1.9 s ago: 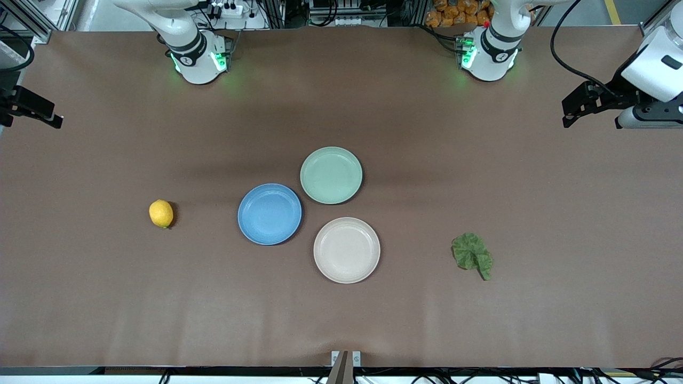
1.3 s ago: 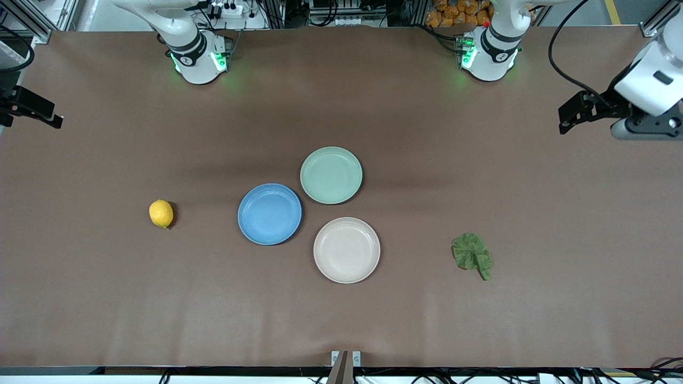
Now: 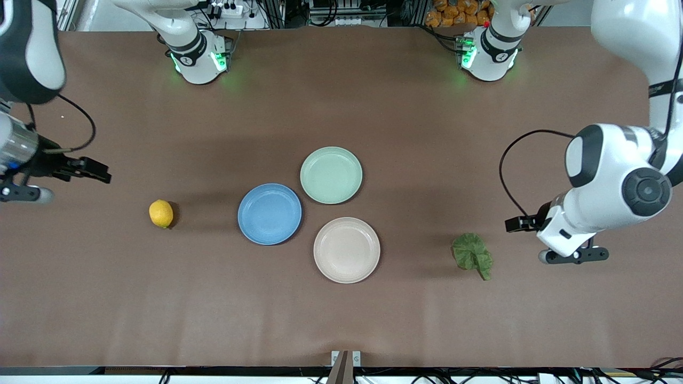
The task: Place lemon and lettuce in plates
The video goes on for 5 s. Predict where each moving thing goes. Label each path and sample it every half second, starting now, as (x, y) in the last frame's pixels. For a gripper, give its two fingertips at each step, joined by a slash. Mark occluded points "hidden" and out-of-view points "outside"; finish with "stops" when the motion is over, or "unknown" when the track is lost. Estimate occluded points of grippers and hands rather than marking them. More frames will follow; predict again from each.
yellow lemon: (161, 213) (161, 213) (161, 213) (161, 213) (161, 214) (161, 215) (161, 215) (160, 217) (179, 218) (214, 218) (245, 216)
green lettuce leaf: (472, 255) (472, 255) (472, 255) (472, 255) (471, 256) (471, 258) (471, 260) (461, 263) (430, 253) (396, 244) (370, 236)
robot's left gripper: (511, 229)/(545, 226) (478, 248)/(508, 242) (472, 257)/(501, 252) (459, 254)/(487, 249) (455, 253)/(483, 249) (462, 256)/(478, 252) (470, 257)/(471, 257) (464, 263)/(465, 262) (423, 251)/(424, 251) (391, 242)/(393, 241) (362, 231)/(363, 230)
robot's right gripper: (71, 178)/(108, 179) (104, 193)/(137, 194) (130, 200)/(159, 201) (143, 204)/(171, 205) (150, 211)/(177, 212) (156, 212)/(178, 213) (158, 213)/(175, 214) (152, 214)/(171, 214) (170, 217)/(189, 216) (211, 216)/(230, 216) (247, 214)/(265, 213)

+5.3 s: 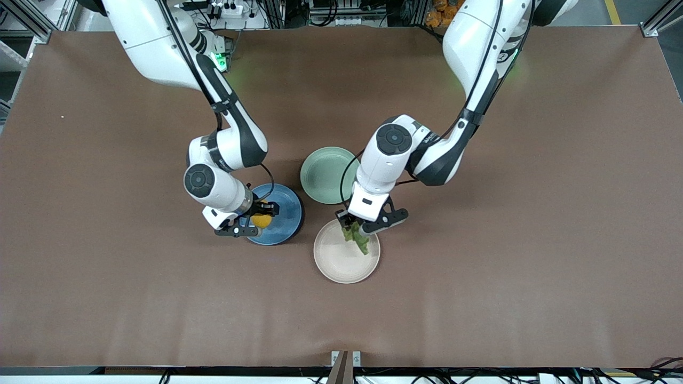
robot's left gripper: (347, 228)/(357, 224) (344, 234)/(371, 223) (383, 250)/(408, 236) (429, 260)/(456, 246) (479, 250)/(509, 241) (500, 223)/(531, 216) (518, 196)/(550, 193) (547, 190)/(584, 186) (562, 177)/(604, 174) (579, 145)/(625, 145) (568, 139)/(614, 140)
robot's right gripper: (256, 213)/(274, 213) (262, 214)/(279, 214) (256, 216)/(283, 216) (232, 209)/(261, 209) (180, 209)/(211, 209) (126, 210)/(159, 208) (86, 197)/(120, 197) (65, 176)/(101, 176) (36, 154)/(77, 154) (17, 134)/(61, 134) (11, 125)/(58, 125)

